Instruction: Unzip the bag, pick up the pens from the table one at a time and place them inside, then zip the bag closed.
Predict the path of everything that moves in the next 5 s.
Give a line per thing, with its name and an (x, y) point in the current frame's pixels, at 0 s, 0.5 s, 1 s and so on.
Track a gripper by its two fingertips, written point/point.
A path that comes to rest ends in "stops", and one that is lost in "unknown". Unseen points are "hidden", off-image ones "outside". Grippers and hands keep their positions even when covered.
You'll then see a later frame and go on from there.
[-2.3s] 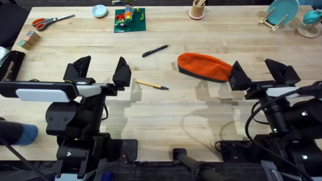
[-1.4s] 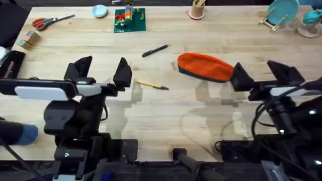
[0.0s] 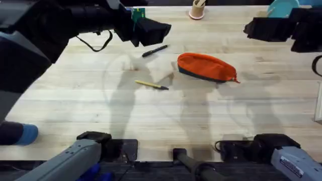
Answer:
robot's left gripper: (147, 4)/(168, 23) (157, 16)/(171, 43) (157, 25)/(170, 49) (159, 23)/(170, 48) (170, 22)/(177, 45) (178, 35)/(183, 55) (182, 44)/(186, 63) (188, 49)/(191, 68) (187, 49)/(190, 67) (187, 54)/(188, 61) (188, 57)/(188, 57)
robot's right gripper: (248, 27)/(277, 29) (244, 37)/(272, 39) (242, 49)/(269, 49) stops

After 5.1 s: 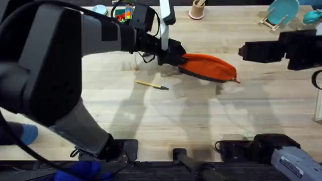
robot's right gripper: (242, 50)/(269, 48) (255, 51)/(286, 41) (269, 57)/(293, 44) (268, 59)/(289, 44) (285, 50)/(306, 40) (286, 58)/(310, 44) (276, 69)/(284, 48) (273, 70)/(279, 51) (273, 69)/(279, 49) (269, 71)/(273, 53) (262, 74)/(264, 60)

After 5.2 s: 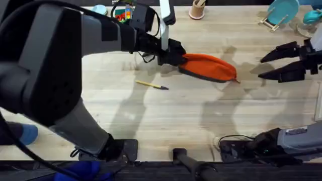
robot's right gripper: (261, 73)/(262, 60) (248, 77)/(250, 63) (238, 83)/(240, 68) (230, 84)/(232, 68) (230, 84)/(231, 71) (231, 80)/(231, 77) (231, 78)/(231, 78) (231, 80)/(231, 80) (234, 80)/(234, 80) (238, 76)/(238, 76) (240, 75)/(240, 75)

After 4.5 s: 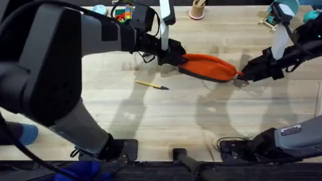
robot's right gripper: (238, 76)/(238, 76) (240, 75)/(240, 75) (236, 68)/(236, 68) (230, 59)/(230, 59) (221, 55)/(221, 55) (206, 51)/(206, 51) (191, 50)/(191, 50) (186, 50)/(186, 50) (185, 61)/(178, 38) (188, 57)/(182, 32) (211, 47)/(211, 21)

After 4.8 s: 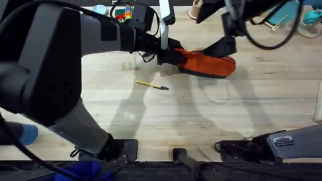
robot's left gripper: (187, 57)/(187, 57) (187, 57)/(187, 57) (186, 48)/(189, 66) (180, 48)/(185, 65) (170, 36)/(178, 56) (158, 42)/(168, 63) (159, 45)/(169, 65) stops
robot's right gripper: (200, 51)/(196, 23) (216, 43)/(223, 21) (216, 42)/(223, 22) (216, 42)/(223, 22) (215, 42)/(222, 22) (213, 42)/(219, 22) (214, 46)/(219, 28) (218, 24)/(220, 18) (225, 29)/(225, 29) (232, 34)/(232, 34) (227, 37)/(227, 37)

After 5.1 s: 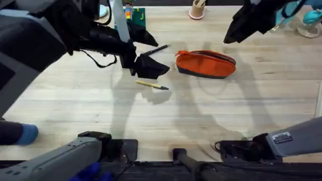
robot's right gripper: (225, 39)/(225, 39) (220, 45)/(220, 45) (216, 50)/(216, 50) (212, 56)/(212, 56) (209, 56)/(209, 56) (206, 60)/(206, 60) (204, 65)/(206, 57) (203, 68)/(206, 55) (203, 68)/(206, 55) (204, 53)/(207, 39) (208, 33)/(213, 15)

